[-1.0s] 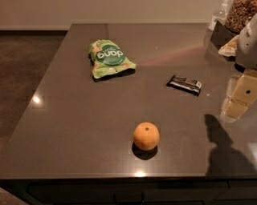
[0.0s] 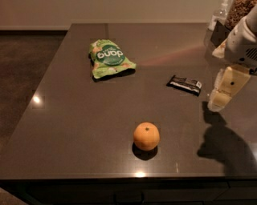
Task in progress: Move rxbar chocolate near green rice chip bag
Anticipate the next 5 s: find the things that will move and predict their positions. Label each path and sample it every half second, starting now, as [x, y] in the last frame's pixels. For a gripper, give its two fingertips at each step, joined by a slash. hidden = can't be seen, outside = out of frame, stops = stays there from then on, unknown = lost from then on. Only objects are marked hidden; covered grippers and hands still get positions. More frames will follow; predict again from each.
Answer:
black chocolate rxbar: [184, 85] [184, 85] [184, 85] [184, 85] [184, 85] [184, 85] [182, 84] [177, 81] [168, 76] [157, 68] [146, 64]
robot gripper: [214, 109]/[212, 96] [201, 103]/[202, 87] [192, 96]/[194, 79] [188, 97]/[192, 79] [187, 99]/[191, 80] [185, 96]/[188, 82] [183, 91]/[185, 82] [178, 86]/[180, 79] [169, 80]/[170, 73] [158, 74]/[159, 66] [147, 69]/[148, 62]

